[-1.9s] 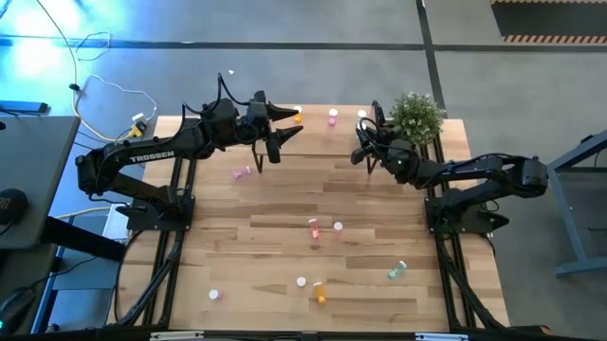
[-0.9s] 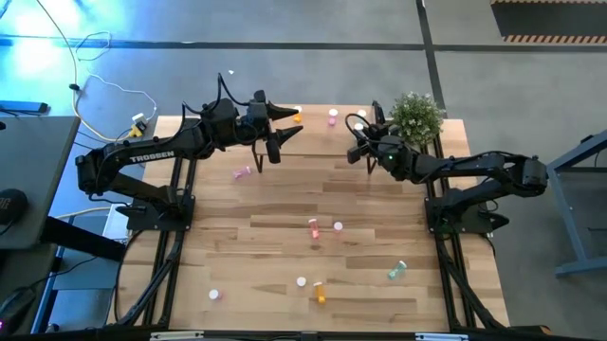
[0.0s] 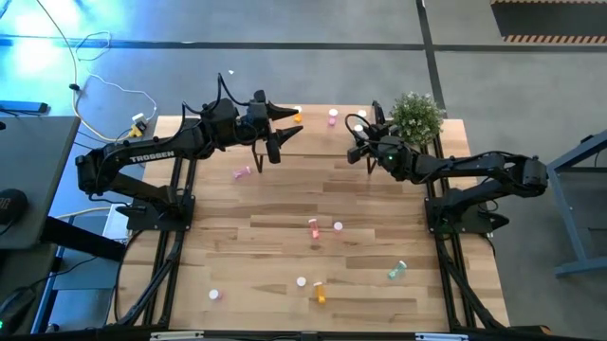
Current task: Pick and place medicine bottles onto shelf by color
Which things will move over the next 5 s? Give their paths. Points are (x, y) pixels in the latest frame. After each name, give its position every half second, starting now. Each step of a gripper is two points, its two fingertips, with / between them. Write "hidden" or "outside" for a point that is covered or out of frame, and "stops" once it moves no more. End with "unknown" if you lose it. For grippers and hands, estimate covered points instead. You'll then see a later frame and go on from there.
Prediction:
robot's left gripper: (299, 112)/(303, 127) (299, 112)/(303, 127) (299, 112)/(303, 127) (297, 119)/(301, 133) (268, 141)/(273, 153) (239, 159)/(243, 171) (238, 170)/(242, 180) stops
robot's right gripper: (353, 131)/(361, 127) (354, 131)/(361, 127) (353, 128)/(361, 124) (353, 117)/(361, 113) (350, 129)/(358, 123) (351, 141)/(357, 133) (353, 140)/(358, 131) stops

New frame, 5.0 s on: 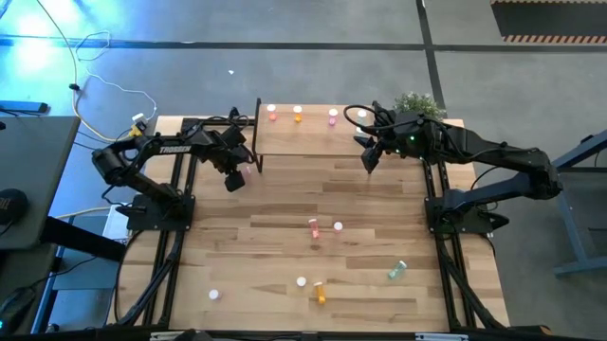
pink medicine bottle: (242, 172) (242, 172) (241, 173) (235, 159) (237, 126) (260, 117) (282, 125) (304, 139) (313, 142) stops
robot's left gripper: (235, 170)/(239, 180) (236, 173)/(238, 177) (235, 177)/(237, 181) (232, 167)/(235, 170) (235, 131)/(239, 135) (261, 123)/(264, 127) (288, 132)/(289, 137) (312, 145)/(313, 151) (317, 146)/(318, 152) stops
robot's right gripper: (354, 137)/(360, 129) (354, 137)/(360, 129) (354, 137)/(360, 130) (354, 137)/(360, 130) (349, 127)/(355, 120) (352, 118)/(359, 106) (339, 130)/(339, 118) (319, 135)/(319, 123) (310, 146)/(310, 134) stops

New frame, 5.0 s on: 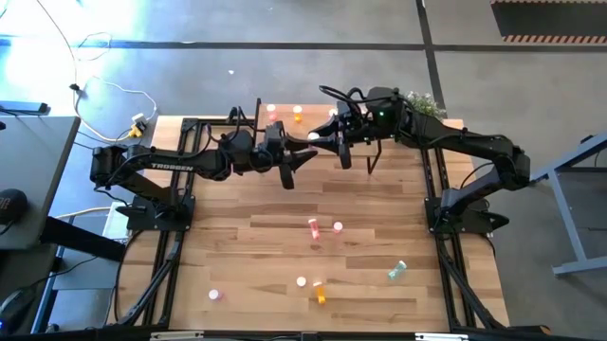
pink medicine bottle: (313, 142) (324, 106) (348, 79) (340, 100) (334, 124) (338, 141) (333, 140) (330, 134) stops
robot's left gripper: (316, 145)/(318, 153) (302, 129)/(306, 143) (278, 114)/(283, 128) (277, 119)/(281, 134) (277, 120)/(281, 134) (277, 120)/(281, 134) (276, 119)/(281, 134) (275, 116)/(281, 130) (275, 115)/(281, 130) (275, 116)/(281, 130) (275, 129)/(280, 143)
robot's right gripper: (310, 141)/(310, 135) (321, 104)/(323, 98) (344, 75)/(349, 70) (336, 97)/(340, 93) (330, 124)/(335, 120) (335, 139)/(341, 136) (328, 134)/(334, 131) (326, 131)/(331, 128) (326, 131)/(332, 128) (324, 131)/(333, 126) (330, 116)/(340, 111)

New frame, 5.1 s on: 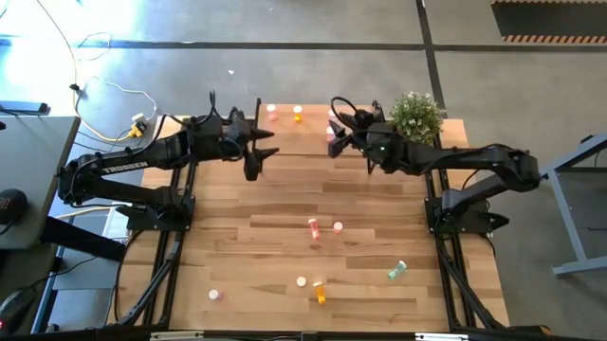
robot's left gripper: (275, 136)/(279, 150) (266, 169)/(269, 182) (252, 193)/(255, 206) (256, 219)/(255, 233) (285, 235)/(283, 251) (300, 251)/(298, 268) (304, 266)/(301, 282) (305, 273)/(301, 288) (305, 273)/(301, 288) (306, 275)/(302, 290) (305, 280)/(303, 288)
robot's right gripper: (330, 120)/(339, 114) (326, 191)/(330, 183) (337, 231)/(339, 222) (332, 237)/(338, 229) (330, 201)/(337, 195) (331, 183)/(338, 177) (333, 182)/(340, 175) stops

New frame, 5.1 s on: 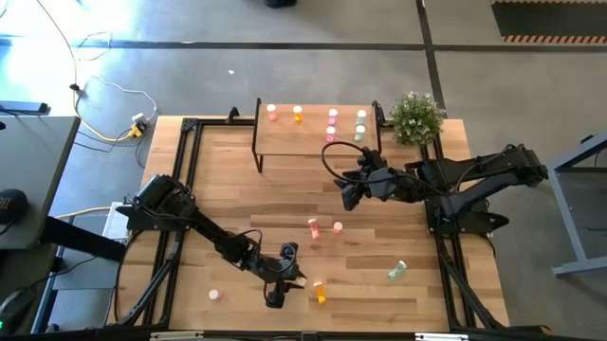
orange medicine bottle: (301, 282) (305, 272) (310, 209) (300, 164) (295, 129) stops
robot's left gripper: (305, 280)/(303, 288) (311, 269)/(310, 277) (315, 197)/(317, 204) (302, 138)/(306, 144) (296, 124)/(299, 130) (302, 130)/(306, 135) (299, 128)/(302, 134) (297, 128)/(302, 134) (297, 122)/(305, 133) (296, 112)/(303, 123) (295, 119)/(301, 132)
robot's right gripper: (335, 180)/(342, 174) (335, 180)/(342, 174) (344, 160)/(351, 153) (349, 144)/(357, 137) (355, 134)/(364, 128) (358, 129)/(366, 124) (358, 128)/(367, 123) (358, 129)/(367, 124) (358, 129)/(367, 124) (358, 129)/(367, 124) (372, 132)/(381, 125)

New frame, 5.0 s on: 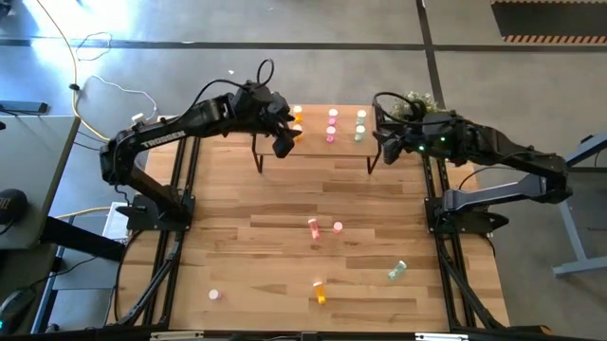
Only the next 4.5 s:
coral red medicine bottle: (338, 227) (338, 227) (338, 227) (338, 227) (338, 227) (338, 227) (337, 227) (325, 227) (313, 226) (304, 225)
robot's left gripper: (295, 121)/(301, 133) (298, 163)/(303, 176) (296, 187)/(300, 199) (296, 185)/(300, 198) (296, 185)/(300, 198) (296, 185)/(300, 198) (296, 185)/(300, 198) (295, 185)/(300, 199) (290, 193)/(292, 207) (288, 201)/(288, 215)
robot's right gripper: (373, 132)/(382, 125) (378, 169)/(386, 160) (361, 215)/(365, 206) (358, 224)/(361, 213) (345, 232)/(349, 221) (338, 237)/(341, 225) (332, 236)/(336, 225) (332, 233)/(333, 229) (313, 239)/(314, 234) (301, 230)/(302, 225)

